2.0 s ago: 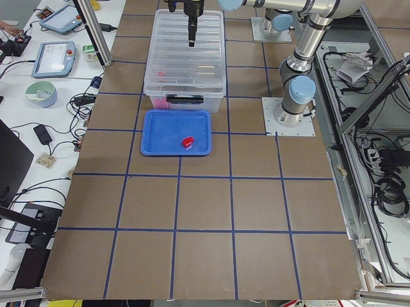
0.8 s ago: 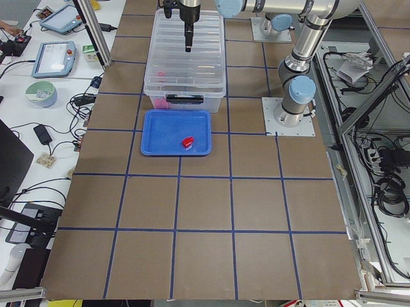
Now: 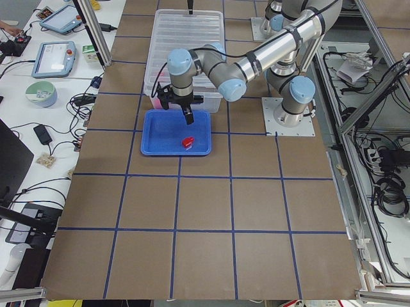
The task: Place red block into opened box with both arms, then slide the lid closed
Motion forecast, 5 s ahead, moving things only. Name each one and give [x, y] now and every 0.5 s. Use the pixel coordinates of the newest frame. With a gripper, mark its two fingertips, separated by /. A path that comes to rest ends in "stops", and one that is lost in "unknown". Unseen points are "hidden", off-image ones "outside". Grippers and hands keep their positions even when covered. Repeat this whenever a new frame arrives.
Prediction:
red block: [188, 142] [188, 142] [188, 142] [188, 142] [182, 127] [178, 107] [184, 77] [189, 84] [193, 90] hidden hidden
clear ribbed plastic lid: [186, 48] [187, 41] [188, 34] [188, 27] [188, 25] stops
left gripper: [190, 124]/[189, 120] [189, 131]/[189, 126] [189, 138]/[189, 133] [188, 144]/[188, 139] [182, 131]/[182, 126] [178, 111]/[177, 106] [183, 80]/[183, 76] [187, 86]/[187, 82] [191, 91]/[191, 88] [190, 91]/[191, 87] [187, 85]/[187, 81]

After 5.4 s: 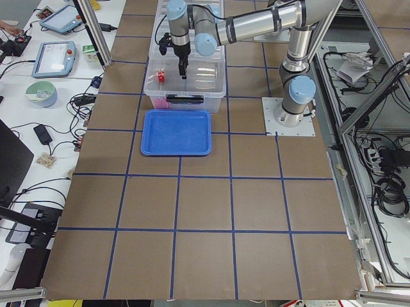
clear ribbed plastic lid: [188, 24] [188, 24] [188, 24] [188, 24] [188, 24] [188, 31] [188, 38] [187, 42] [187, 46] stops
left gripper: [184, 79]/[184, 75] [187, 63]/[187, 59] [190, 52]/[190, 48] stops

